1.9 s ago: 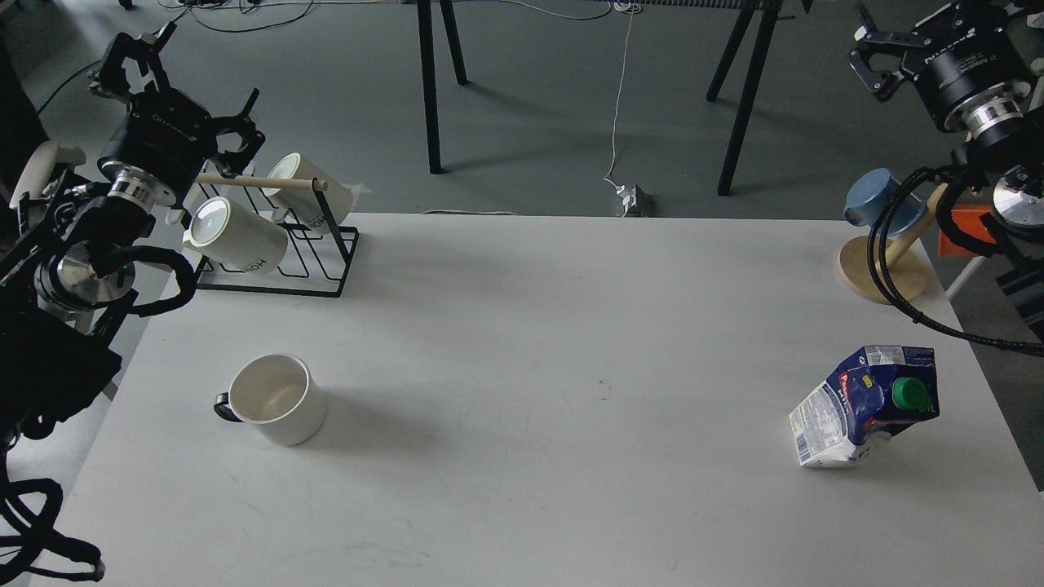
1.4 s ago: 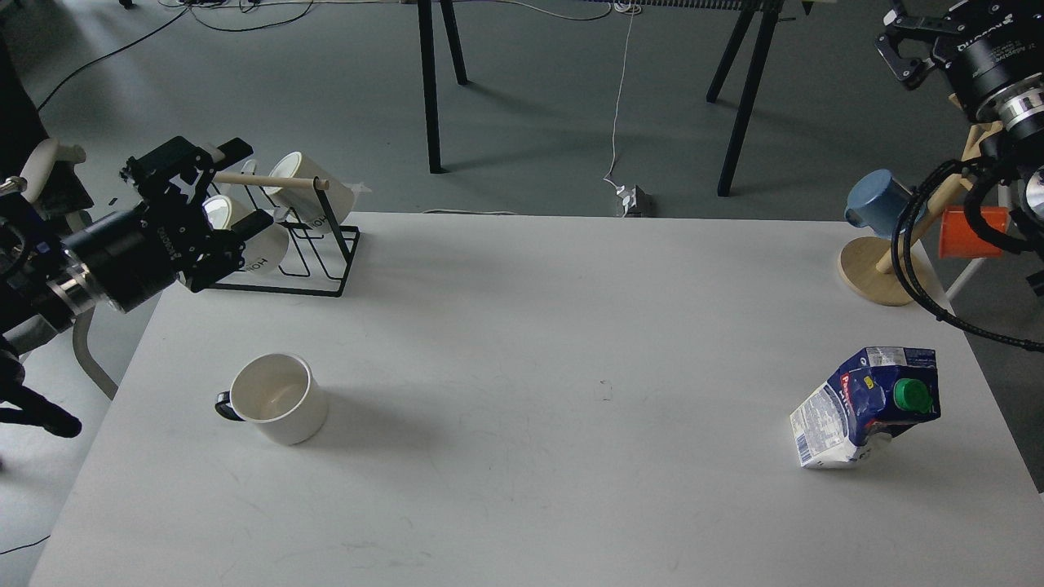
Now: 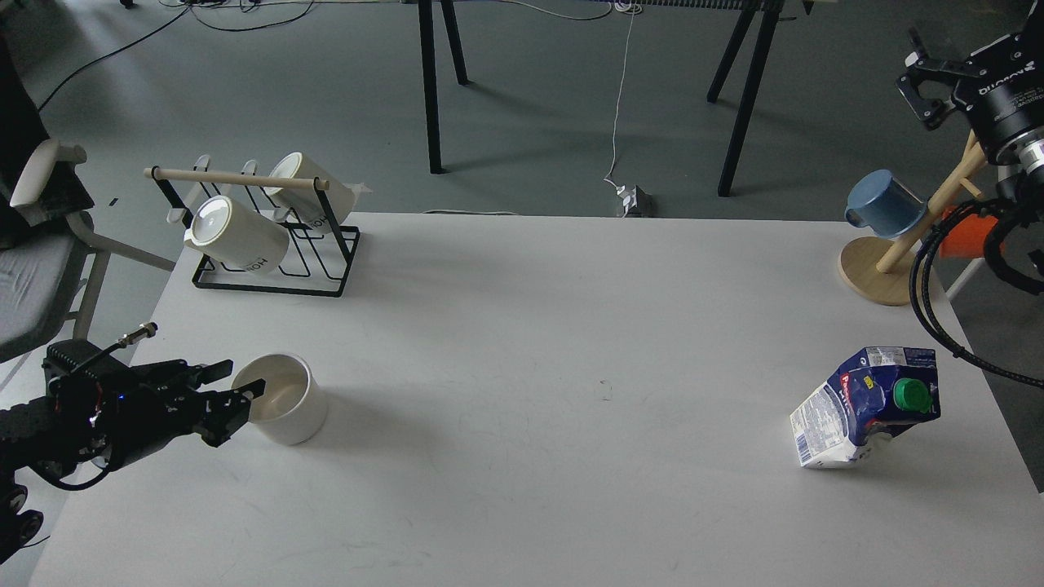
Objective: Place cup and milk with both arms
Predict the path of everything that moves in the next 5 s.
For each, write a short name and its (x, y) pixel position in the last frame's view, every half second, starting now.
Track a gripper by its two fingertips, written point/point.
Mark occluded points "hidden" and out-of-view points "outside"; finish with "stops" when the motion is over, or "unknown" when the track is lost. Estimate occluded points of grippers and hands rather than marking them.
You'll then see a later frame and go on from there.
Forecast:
white mug with black handle: (274, 398) (274, 398) (281, 411) (376, 402) (502, 382) (583, 402) (589, 418) (592, 428) stops
robot's left gripper: (259, 389)/(229, 372) (253, 386)/(237, 377) (251, 396)/(249, 394) (274, 356)/(273, 356) (435, 283)/(434, 282) (573, 369)/(572, 368) (577, 401)/(575, 398) (586, 397)/(574, 383) (609, 374)/(575, 339) (548, 81)/(502, 93) outside
robot's right gripper: outside/(911, 39) outside/(918, 37) outside/(918, 35) outside/(924, 36) outside/(941, 34) outside/(955, 31) outside/(960, 30) outside/(962, 30) outside/(961, 30) outside/(942, 53) outside/(1023, 125)

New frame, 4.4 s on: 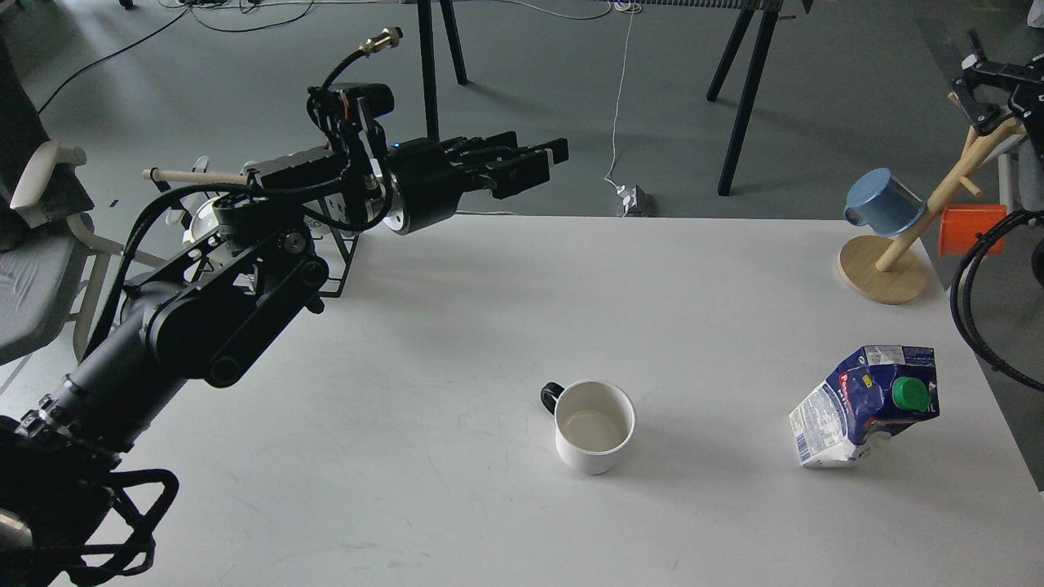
robot's left gripper: (556, 124)/(507, 125) outside outside (89, 61)/(185, 105) (95, 68)/(189, 113) (92, 91)/(183, 135) (66, 96)/(158, 141) (1, 34)/(107, 90) (18, 46)/(121, 100) (17, 55)/(118, 109) (13, 59)/(114, 112)
robot's right gripper: outside/(955, 48) outside/(1011, 104) outside outside outside/(1008, 526) (937, 502)/(859, 527) (900, 448)/(823, 470) (921, 414)/(840, 436) (920, 424)/(846, 443) (900, 416)/(833, 432) (863, 409)/(823, 421)

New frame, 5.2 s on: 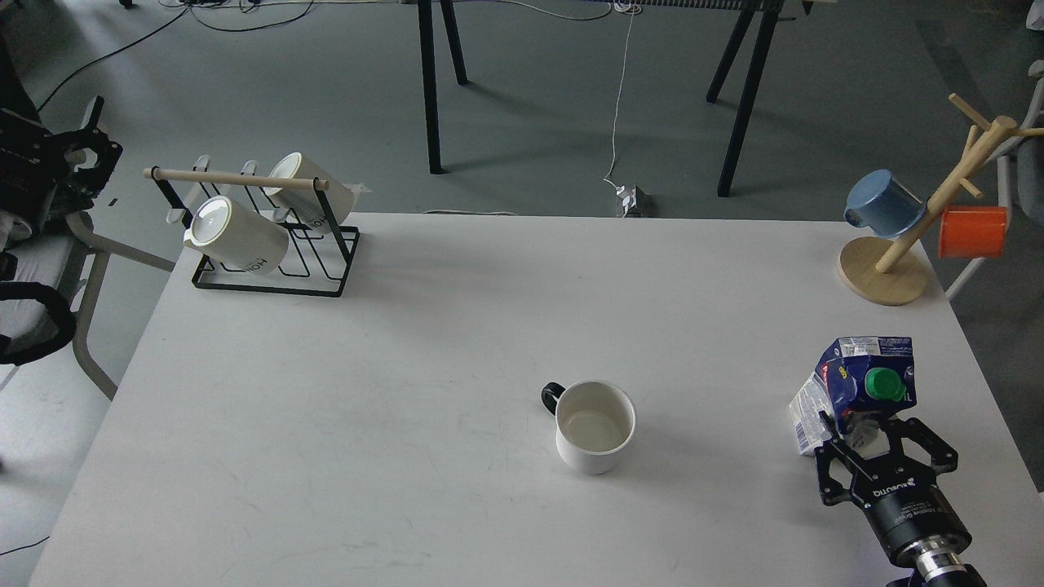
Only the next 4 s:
blue milk carton with green cap: (851, 395) (751, 400) (689, 403) (679, 405) stops
robot's left gripper: (12, 59)/(114, 112) outside/(96, 125) outside/(76, 120) outside/(72, 118) outside/(73, 121) outside/(55, 111) outside/(51, 106) (14, 58)/(116, 109) (112, 79)/(201, 121)
robot's right gripper: (858, 408)/(819, 419) (747, 414)/(711, 427) (692, 409)/(655, 425) (692, 415)/(638, 438) (703, 419)/(636, 448) (737, 443)/(670, 476) (900, 364)/(819, 395) (1013, 134)/(917, 175) (998, 22)/(901, 74)

